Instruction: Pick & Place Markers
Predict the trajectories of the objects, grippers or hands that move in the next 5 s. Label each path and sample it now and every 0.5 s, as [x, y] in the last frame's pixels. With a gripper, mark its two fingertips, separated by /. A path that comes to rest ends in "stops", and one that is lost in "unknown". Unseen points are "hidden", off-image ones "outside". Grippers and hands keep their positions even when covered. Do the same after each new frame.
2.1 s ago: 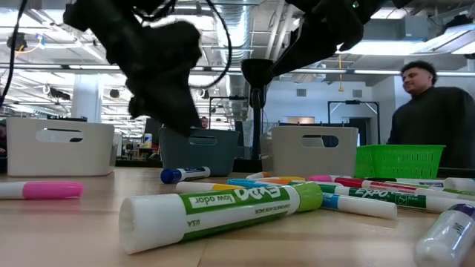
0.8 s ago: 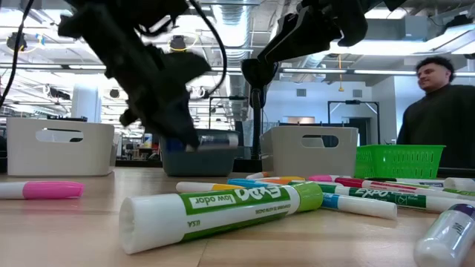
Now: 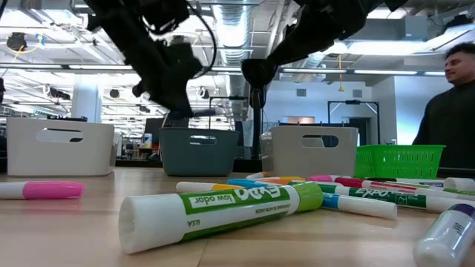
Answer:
dark blue capped marker: [192, 114] [194, 139] hidden hidden hidden hidden hidden hidden hidden hidden hidden
robot's left gripper: [187, 117]/[190, 117] [180, 137]/[183, 137] [185, 153]/[189, 153] [185, 153]/[190, 153] [195, 103]/[199, 100] [196, 76]/[199, 72] [196, 77]/[199, 73] [196, 77]/[199, 73] [196, 77]/[199, 73] [196, 77]/[199, 73] [192, 87]/[194, 84]
robot's right gripper: [269, 62]/[264, 66] [270, 62]/[265, 68] [269, 62]/[263, 66] [269, 62]/[263, 66] [273, 54]/[264, 62] [249, 99]/[242, 104] [265, 165]/[257, 166] [273, 135]/[263, 136] [277, 138]/[265, 139] [291, 185]/[273, 181] [285, 189]/[279, 188]

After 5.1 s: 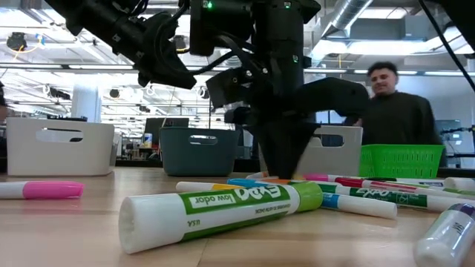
yellow capped marker: [281, 179] [298, 100] [329, 93] [369, 135] hidden hidden hidden hidden hidden hidden hidden
pink capped marker: [36, 190] [36, 190] [36, 190] [36, 190] [36, 190] [36, 190] [36, 190] [36, 190] [36, 190] [42, 189] [83, 175]
robot's left gripper: [192, 87]/[195, 83] [192, 86]/[195, 83] [193, 84]/[195, 80] [195, 81]/[198, 77] [195, 80]/[198, 76] [195, 80]/[198, 76] [175, 47]/[170, 37] [89, 109]/[66, 93] [27, 191]/outside [28, 197]/[24, 197] [89, 182]/[86, 183]
robot's right gripper: [280, 181]/[278, 181] [290, 81]/[289, 82] [354, 92]/[353, 92] [374, 141]/[373, 140] [389, 174]/[386, 173] [379, 157]/[374, 154] [332, 105]/[328, 106] [313, 96]/[309, 98] [294, 76]/[290, 80] [253, 63]/[251, 70] [176, 123]/[178, 126]

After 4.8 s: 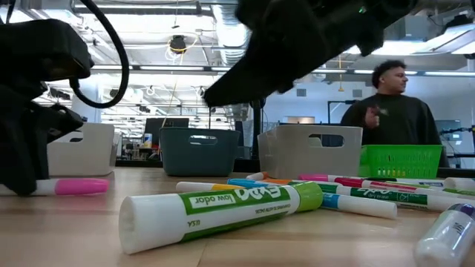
pink capped marker: [49, 187] [134, 157] [153, 142] [154, 131] [163, 118] [181, 103] [276, 70] [329, 107] [381, 144] hidden hidden
robot's left gripper: [49, 192]/[43, 192] [133, 162]/[131, 162] [155, 121]/[153, 120] [153, 127]/[152, 127] [152, 128]/[150, 128] [156, 126]/[152, 125] [170, 69]/[168, 63] [170, 66]/[168, 59] [170, 66]/[168, 59] [175, 74]/[175, 67] [202, 109]/[206, 104]
robot's right gripper: [203, 99]/[203, 104] [174, 136]/[176, 140] [169, 129]/[171, 133] [168, 127]/[169, 129] [167, 125]/[168, 127] [177, 125]/[178, 126] [291, 75]/[290, 76] [372, 109]/[372, 108] [397, 148]/[398, 147] [389, 151]/[394, 147] [337, 98]/[342, 99]

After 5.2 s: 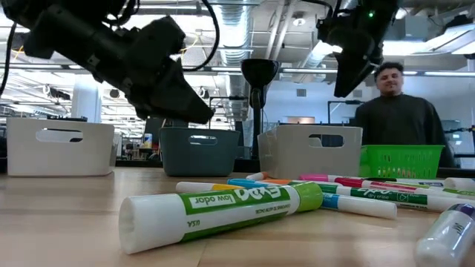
orange capped marker: [258, 177] [258, 177] [258, 177] [258, 177] [254, 177] [251, 177] [245, 177] [244, 177] [246, 177] [250, 172] [272, 104]
light grey bin: [311, 152] [311, 152] [311, 152] [311, 152] [316, 152] [322, 153] stops
green plastic basket: [399, 162] [399, 162] [399, 162] [399, 162] [407, 162] [415, 162] stops
robot's left gripper: [208, 120]/[212, 116] [210, 97]/[214, 92] [204, 85]/[207, 80] [192, 67]/[194, 61] [185, 76]/[187, 71] [184, 76]/[185, 71] [184, 76]/[185, 71] [183, 76]/[185, 70] [183, 76]/[185, 71] [183, 77]/[185, 71] [181, 81]/[182, 76]
robot's right gripper: [336, 97]/[341, 97] [297, 72]/[295, 75] [266, 108]/[258, 106] [268, 160]/[256, 155] [266, 180]/[252, 173] [269, 181]/[255, 174] [257, 170]/[240, 163] [254, 174]/[235, 168] [249, 186]/[238, 182] [251, 178]/[247, 176] [265, 97]/[263, 97]

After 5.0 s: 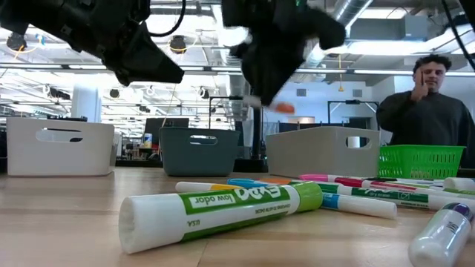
orange capped marker: [269, 105] [319, 102] [359, 100] hidden hidden hidden hidden hidden hidden hidden hidden
robot's right gripper: [264, 103]/[262, 103] [321, 88]/[320, 88] [363, 108]/[362, 108] [390, 142]/[390, 142] [386, 139]/[385, 139] [352, 95]/[351, 98] [367, 145]/[360, 143] [359, 170]/[355, 162] [353, 185]/[351, 174] [352, 187]/[351, 185] [352, 158]/[351, 158]

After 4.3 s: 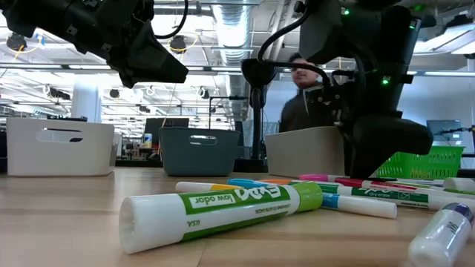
orange capped marker: [292, 183] [292, 183] [292, 183] [292, 183] [292, 183] [292, 183] [292, 183] [292, 183] [293, 183] [302, 168] [344, 98]
robot's left gripper: [185, 79]/[187, 73] [185, 79]/[187, 73] [185, 79]/[187, 73] [185, 79]/[187, 73] [202, 78]/[202, 68] [251, 97]/[255, 89] [264, 120]/[268, 114] [219, 124]/[218, 117] stops
robot's right gripper: [353, 187]/[348, 178] [355, 182]/[353, 180] [367, 115]/[367, 115] [353, 90]/[352, 90] [356, 118]/[350, 116] [356, 89]/[350, 90] [351, 93]/[344, 95] [319, 146]/[308, 144] [311, 196]/[305, 190] [312, 180]/[309, 179] [357, 94]/[355, 94]

